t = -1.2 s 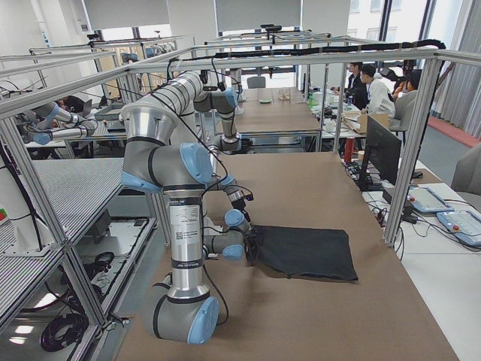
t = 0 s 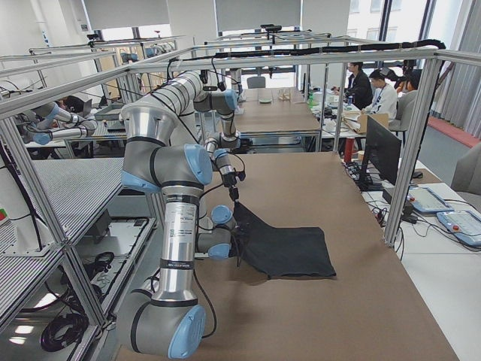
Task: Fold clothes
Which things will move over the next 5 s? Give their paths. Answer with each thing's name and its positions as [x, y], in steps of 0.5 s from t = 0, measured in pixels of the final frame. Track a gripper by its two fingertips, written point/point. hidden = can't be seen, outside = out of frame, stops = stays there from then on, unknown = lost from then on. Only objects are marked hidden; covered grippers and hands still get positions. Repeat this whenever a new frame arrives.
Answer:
black garment: [282, 249] [286, 250] [291, 251] [296, 251] [300, 253] [303, 255] stops
left gripper: [234, 202]/[238, 201] [245, 199]/[248, 198] [258, 198]/[261, 196] [284, 203]/[287, 202] [291, 208]/[294, 206] [297, 210]/[300, 208] [303, 203]/[309, 201] [309, 197]/[317, 194] [314, 184]/[321, 184] [314, 170]/[319, 172] [314, 160]/[318, 162]
right gripper: [238, 256]/[240, 254] [250, 252]/[252, 250] [262, 248]/[264, 247] [277, 249]/[279, 247] [287, 254]/[289, 252] [295, 257]/[298, 255] [296, 254]/[300, 252] [298, 252]/[303, 249] [303, 259]/[307, 253] [327, 290]/[331, 283] [346, 314]/[350, 305]

